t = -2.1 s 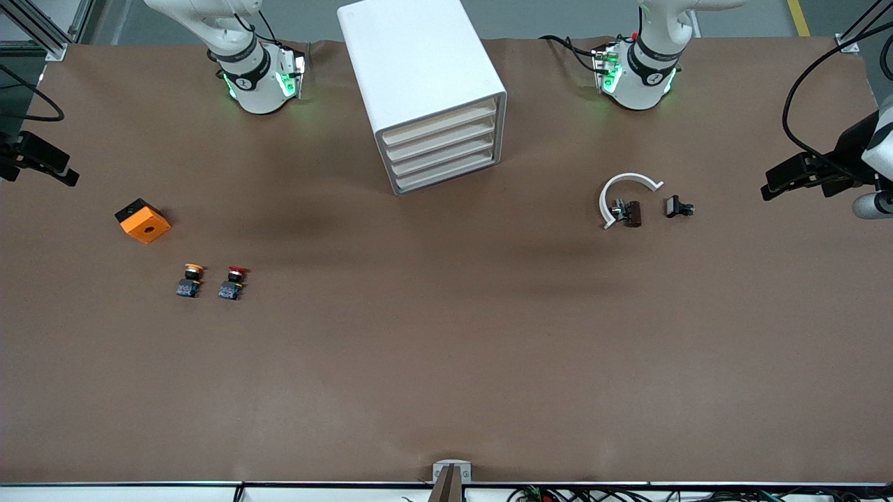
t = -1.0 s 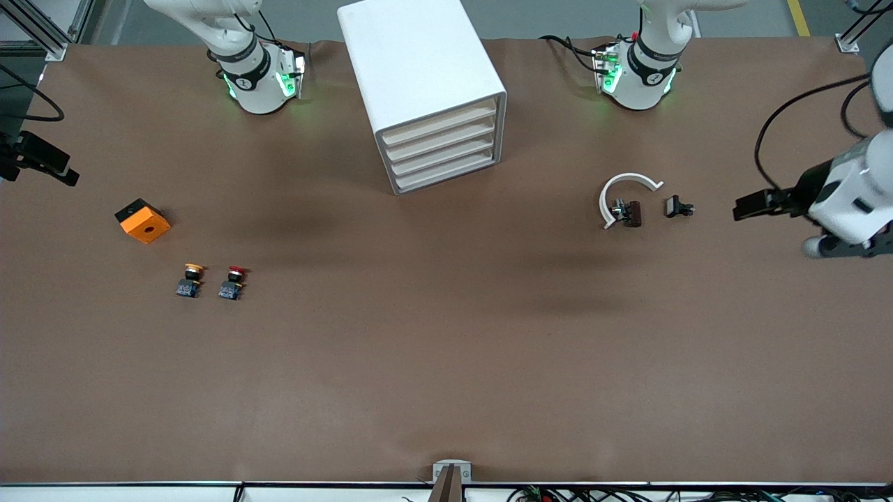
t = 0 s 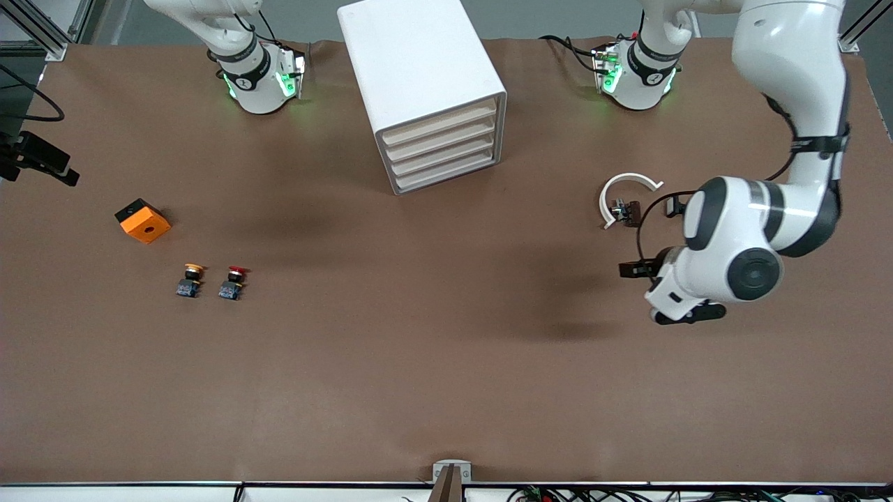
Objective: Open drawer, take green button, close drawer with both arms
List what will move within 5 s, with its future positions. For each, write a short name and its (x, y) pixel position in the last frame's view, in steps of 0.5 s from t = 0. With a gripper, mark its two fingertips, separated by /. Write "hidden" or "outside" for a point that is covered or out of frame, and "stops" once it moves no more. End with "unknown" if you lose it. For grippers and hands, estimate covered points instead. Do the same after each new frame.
white drawer: (431, 131) (431, 131) (431, 131) (431, 131) (431, 131) (431, 131) (431, 131) (431, 131) (432, 133) (436, 144) (443, 162)
robot's left gripper: (628, 267)/(669, 262) (572, 262)/(607, 243) (531, 243)/(553, 210) (507, 216)/(517, 183) (494, 189)/(497, 162) (482, 164)/(483, 145) (477, 146)/(477, 133) (473, 140)/(473, 137) (475, 145)/(475, 142) (483, 167)/(483, 164) (486, 186)/(486, 183)
robot's right gripper: (19, 176)/(75, 181) (19, 176)/(75, 181) (19, 176)/(74, 181) (19, 176)/(74, 181) (18, 177)/(74, 182) (8, 175)/(65, 180) (39, 203)/(92, 207) (86, 233)/(137, 236) (149, 223)/(194, 235) (263, 208)/(305, 226) (361, 192)/(397, 213)

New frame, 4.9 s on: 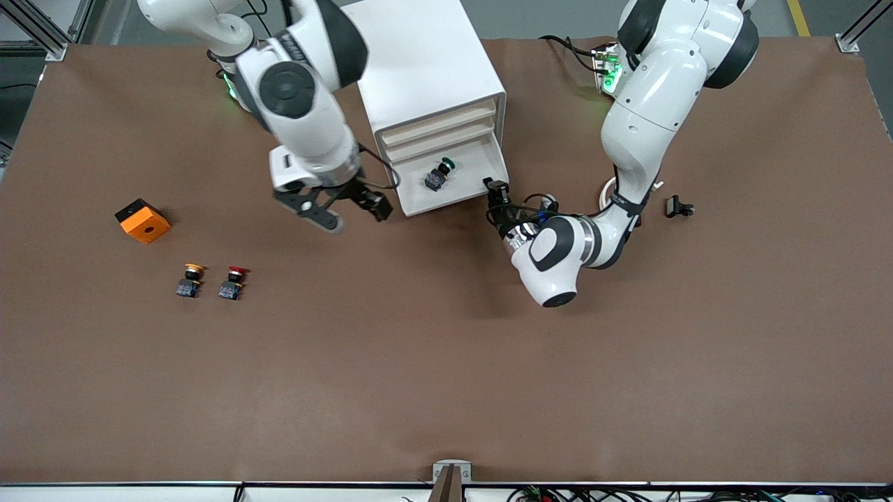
white drawer: (441, 158) (448, 178) (451, 183) stops
green button: (440, 173) (444, 194) (446, 201) (451, 202) (451, 203) (454, 204) (456, 204) (430, 219) (354, 256) (302, 280) (280, 286)
robot's left gripper: (485, 182)/(485, 179) (491, 205)/(491, 202) (490, 212)/(490, 208) (488, 235)/(487, 212) (489, 241)/(488, 212) (483, 251)/(490, 216) (496, 268)/(513, 233) (512, 300)/(538, 272) (506, 327)/(535, 304) (489, 312)/(521, 293) (462, 282)/(494, 265)
robot's right gripper: (343, 196)/(380, 216) (397, 188)/(430, 208) (419, 189)/(449, 210) (424, 196)/(453, 217) (427, 201)/(456, 221) (437, 200)/(460, 216) (445, 204)/(458, 212) (429, 217)/(443, 226) (339, 256)/(356, 262) (285, 288)/(302, 291) (271, 291)/(287, 294)

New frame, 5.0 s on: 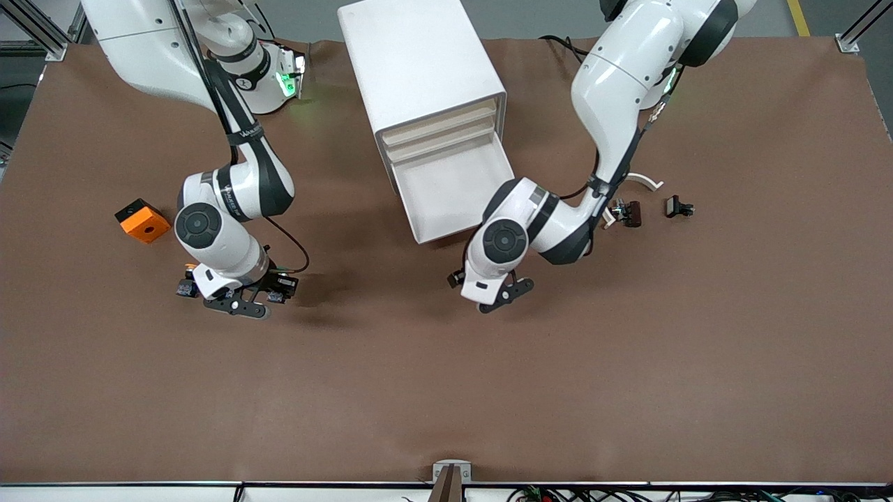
white drawer: (453, 184) (452, 180) (450, 175) (443, 159) (437, 144) (431, 131) stops
robot's left gripper: (460, 279)/(492, 262) (454, 249)/(486, 233) (449, 236)/(480, 218) (434, 214)/(465, 195) (425, 199)/(455, 179) (418, 181)/(447, 162) (417, 178)/(446, 157) (427, 195)/(455, 174) (464, 240)/(492, 217) (526, 258)/(562, 238) (593, 243)/(636, 228)
robot's right gripper: (271, 291)/(287, 294) (264, 291)/(279, 294) (264, 291)/(279, 294) (259, 290)/(274, 294) (252, 288)/(281, 296) (237, 294)/(272, 300) (175, 283)/(217, 287) (115, 260)/(166, 261) (45, 246)/(99, 245) (28, 224)/(84, 225) (0, 202)/(60, 202)

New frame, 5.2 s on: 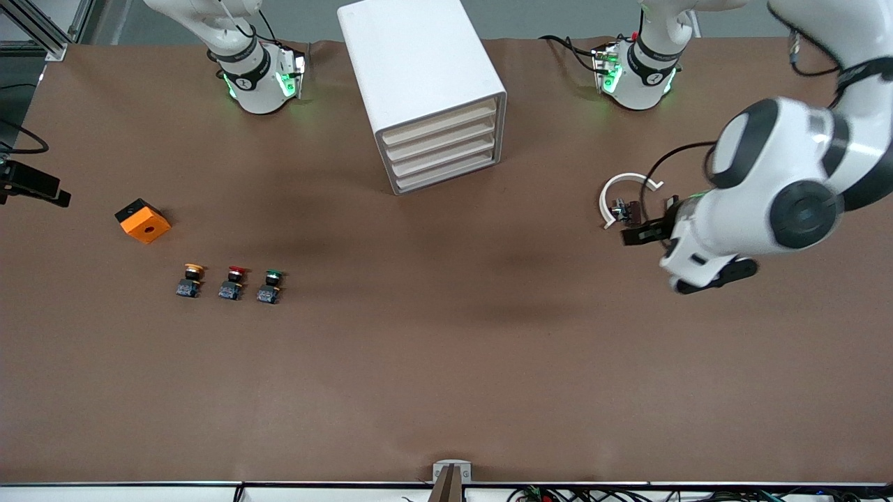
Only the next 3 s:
robot's left gripper: (632, 233)/(678, 219) (713, 177)/(762, 170) (754, 154)/(806, 151) (762, 156)/(818, 154) (755, 161)/(811, 157) stops
robot's right gripper: (8, 197)/(66, 200) (14, 179)/(70, 185) (17, 178)/(73, 185) stops

